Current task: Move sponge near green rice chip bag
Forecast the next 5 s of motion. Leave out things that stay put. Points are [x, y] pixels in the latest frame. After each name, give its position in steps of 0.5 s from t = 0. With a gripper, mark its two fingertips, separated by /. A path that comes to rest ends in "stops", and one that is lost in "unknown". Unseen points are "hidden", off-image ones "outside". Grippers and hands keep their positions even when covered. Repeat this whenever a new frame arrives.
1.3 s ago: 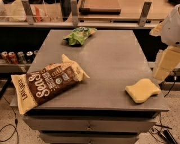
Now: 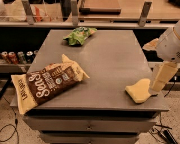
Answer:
yellow sponge: [143, 91] [143, 91] [143, 91] [143, 91] [143, 91] [143, 90] [146, 88] [150, 84] [151, 80] [147, 75] [136, 62]
robot gripper: [152, 92]/[143, 48] [149, 98]/[140, 55] [148, 102]/[138, 61] [148, 107]/[137, 66] [146, 106]/[139, 73] [145, 103]/[139, 78] [147, 100]/[142, 79] [152, 96]/[146, 76] [152, 92]/[147, 72] [148, 86]/[143, 67] [137, 72]/[133, 55]

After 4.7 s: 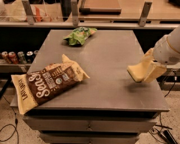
yellow sponge: [143, 71] [132, 58] [123, 46] [120, 44] [117, 42] [114, 40] [110, 36] [106, 33] [104, 30] [103, 28] [102, 26]
robot gripper: [145, 81]/[140, 63] [133, 68]/[130, 51] [123, 54]/[120, 40] [120, 53]/[118, 38] [117, 51]/[115, 37] [113, 48]/[112, 34] [110, 44]/[108, 30] [106, 40]/[105, 27] [105, 38]/[103, 25] [103, 36]/[101, 23] [102, 35]/[101, 21]

